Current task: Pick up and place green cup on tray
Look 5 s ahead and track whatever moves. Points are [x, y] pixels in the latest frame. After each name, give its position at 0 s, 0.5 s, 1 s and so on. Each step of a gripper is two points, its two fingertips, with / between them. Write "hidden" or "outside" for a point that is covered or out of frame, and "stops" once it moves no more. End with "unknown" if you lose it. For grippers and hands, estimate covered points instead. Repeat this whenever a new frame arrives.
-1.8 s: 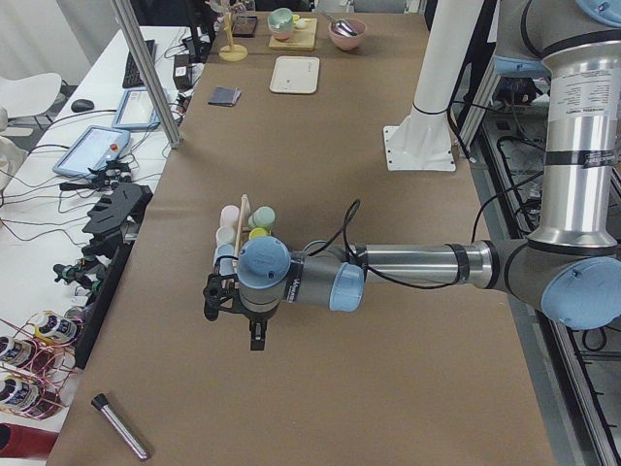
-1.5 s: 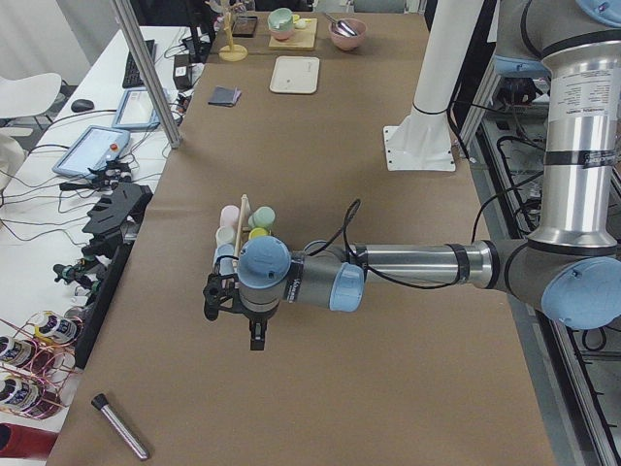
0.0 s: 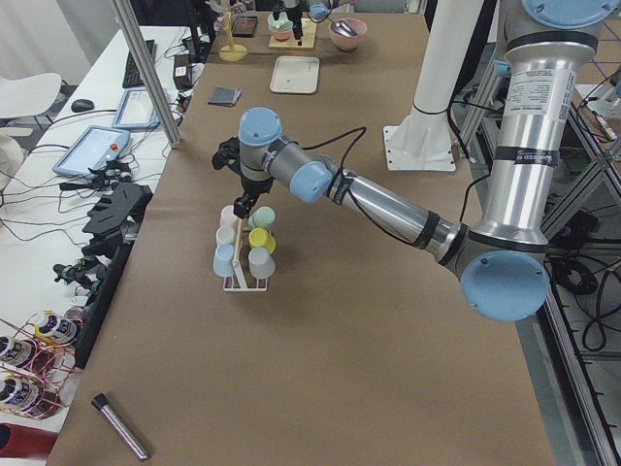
robot's left gripper: [247, 203]/[269, 183] [260, 173]/[287, 173] [276, 175]/[299, 192] [273, 184]/[287, 207] [263, 197]/[275, 219] [261, 202]/[271, 224] [262, 206]/[272, 228] [260, 206]/[269, 228] stops
robot's right gripper: [300, 46]/[301, 37] [299, 49]/[300, 41] [298, 53]/[299, 46] [297, 54]/[299, 47] [297, 58]/[299, 51] [298, 60]/[300, 54] [300, 59]/[301, 56] stops

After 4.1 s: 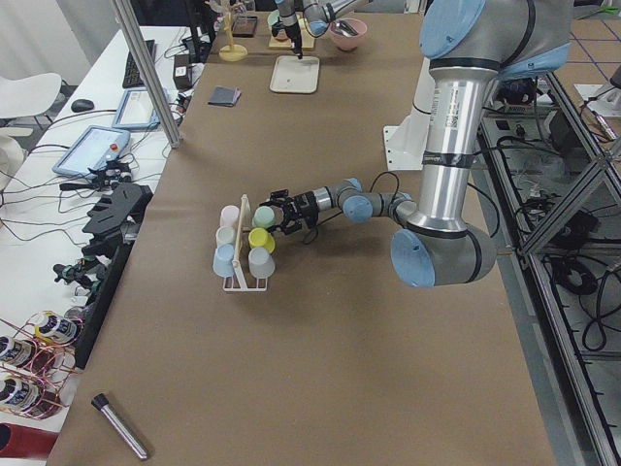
green cup: [262, 218] [262, 218] [262, 218] [262, 217] [262, 213] [266, 193] [270, 172] [275, 156] [283, 144] [293, 128] [301, 122]
cream rectangular tray: [295, 75] [292, 74] [289, 73] [288, 69] [289, 68] [295, 82] [301, 96] [306, 111] [309, 129] [313, 150] [315, 162]
robot's left gripper: [259, 208]/[267, 230] [258, 208]/[266, 230] [258, 209]/[265, 231] [257, 212]/[262, 229] [258, 206]/[263, 223] [261, 187]/[265, 205] [264, 158]/[268, 180] [268, 147]/[274, 166] [279, 132]/[291, 141] [289, 124]/[303, 124] [291, 122]/[306, 119]
robot's right gripper: [301, 58]/[301, 57] [300, 57]/[301, 57] [298, 54]/[298, 53] [296, 47]/[296, 46] [300, 43]/[300, 43] [301, 46]/[301, 46] [302, 68]/[302, 68] [305, 90]/[305, 89] [315, 110]/[315, 110] [320, 128]/[320, 128] [318, 132]/[319, 128]

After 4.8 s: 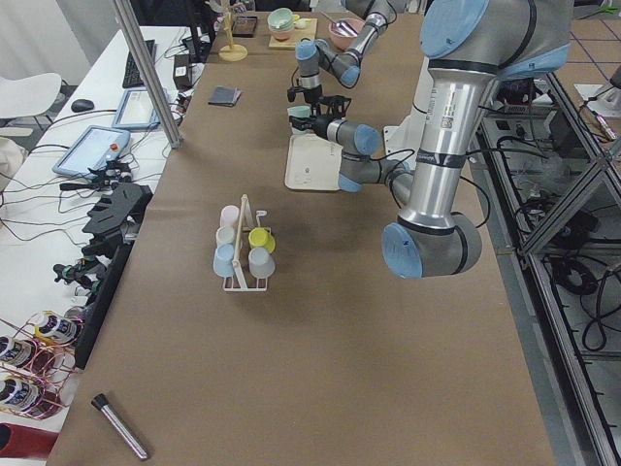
green cup: [299, 119] [304, 125] [308, 130] [310, 136] [308, 141] [308, 144] stops
robot's left gripper: [290, 118]/[304, 117] [298, 127]/[313, 123] [305, 132]/[321, 127] [303, 136]/[318, 133] [302, 142]/[317, 140] [301, 143]/[316, 141] [301, 142]/[316, 139] [301, 142]/[315, 139] [300, 144]/[317, 140] [298, 143]/[318, 139] [291, 119]/[311, 114]
robot's right gripper: [319, 131]/[319, 130] [312, 127]/[314, 120] [303, 114]/[304, 107] [301, 103]/[299, 97] [295, 80]/[292, 73] [298, 59]/[296, 52] [301, 36]/[299, 29] [310, 24]/[309, 17] [314, 19]/[314, 12] stops

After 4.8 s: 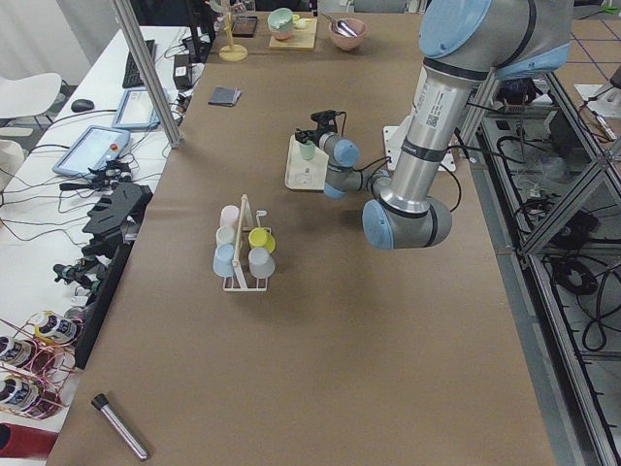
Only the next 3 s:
robot's left gripper: [297, 131]/[318, 126] [269, 115]/[289, 109] [208, 142]/[228, 137] [170, 211]/[188, 193] [196, 306]/[199, 273] [241, 360]/[242, 323] [243, 356]/[242, 320]

